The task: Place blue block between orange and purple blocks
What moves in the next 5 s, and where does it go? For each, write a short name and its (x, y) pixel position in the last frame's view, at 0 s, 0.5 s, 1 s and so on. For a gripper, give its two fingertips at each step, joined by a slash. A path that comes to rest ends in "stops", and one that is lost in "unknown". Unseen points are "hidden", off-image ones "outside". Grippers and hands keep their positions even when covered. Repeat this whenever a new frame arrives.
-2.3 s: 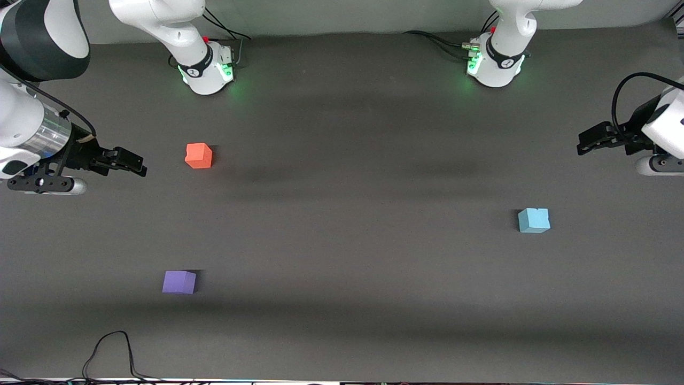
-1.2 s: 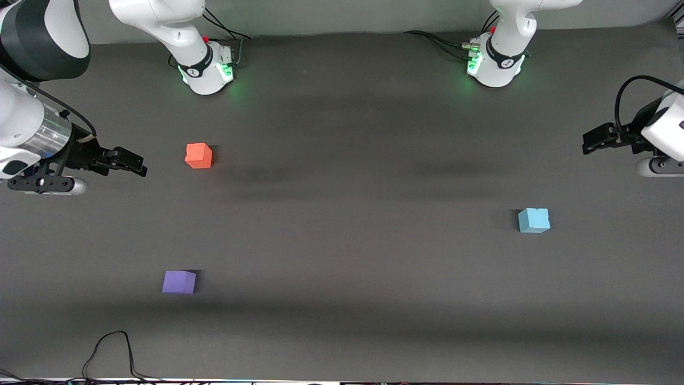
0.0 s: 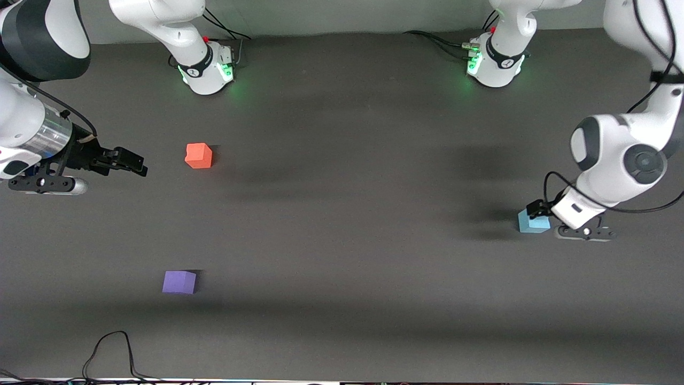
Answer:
light blue block: (534, 220) (534, 220) (533, 220) (505, 216) (478, 213) (422, 203) (353, 191) (335, 192) stops
robot's left gripper: (532, 217)/(565, 218) (520, 221)/(550, 223) (521, 216)/(548, 218) (528, 221)/(546, 222) (504, 213)/(524, 214) (380, 189)/(399, 189) (328, 182)/(345, 182) (323, 189)/(344, 189) (340, 203)/(372, 200) (475, 210)/(513, 208) (575, 184)/(618, 186)
robot's right gripper: (111, 172)/(145, 173) (111, 172)/(145, 173) (111, 172)/(145, 173) (111, 172)/(145, 173) (111, 172)/(145, 173) (111, 172)/(146, 173) (111, 172)/(146, 173) (111, 172)/(146, 173) (111, 172)/(146, 173) (165, 160)/(201, 156) (280, 157)/(315, 155)

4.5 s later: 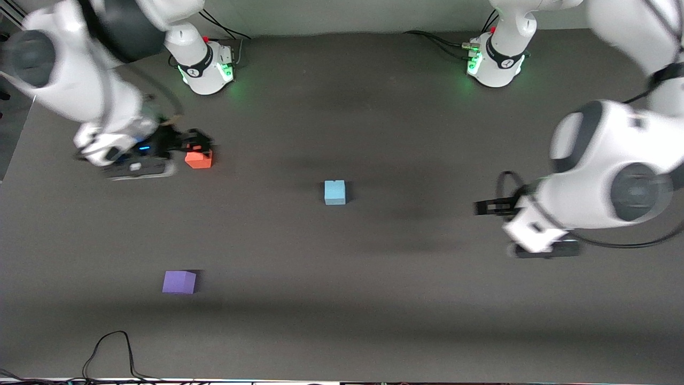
light blue block: (335, 192) (335, 192) (335, 192) (335, 192) (318, 198) (287, 206) (229, 211) (187, 214) (192, 213) stops
robot's left gripper: (480, 210)/(518, 208) (577, 183)/(621, 184) (587, 162)/(633, 164) (597, 153)/(646, 155) (585, 153)/(633, 156) (586, 154)/(633, 158) (585, 154)/(632, 158) (580, 154)/(626, 158) stops
robot's right gripper: (170, 158)/(206, 155) (283, 158)/(317, 156) (314, 180)/(344, 179) (324, 185)/(351, 184) (325, 188)/(342, 187) (276, 197)/(295, 198) (182, 202)/(199, 202) (180, 208)/(195, 207) (184, 210)/(200, 208) (169, 213)/(196, 211) (118, 200)/(150, 195)

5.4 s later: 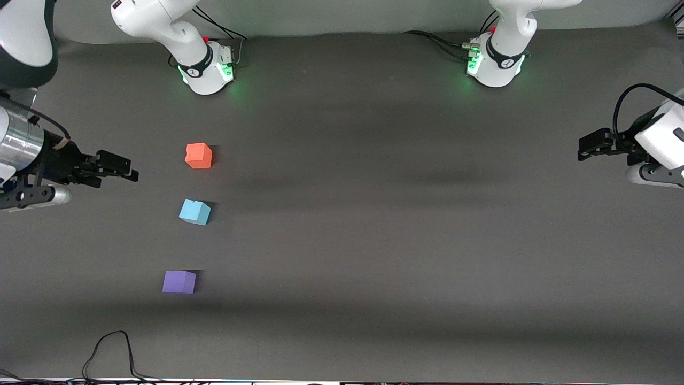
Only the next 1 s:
robot's right gripper: (102, 183)/(137, 177) (77, 161)/(115, 155) (78, 158)/(118, 152)

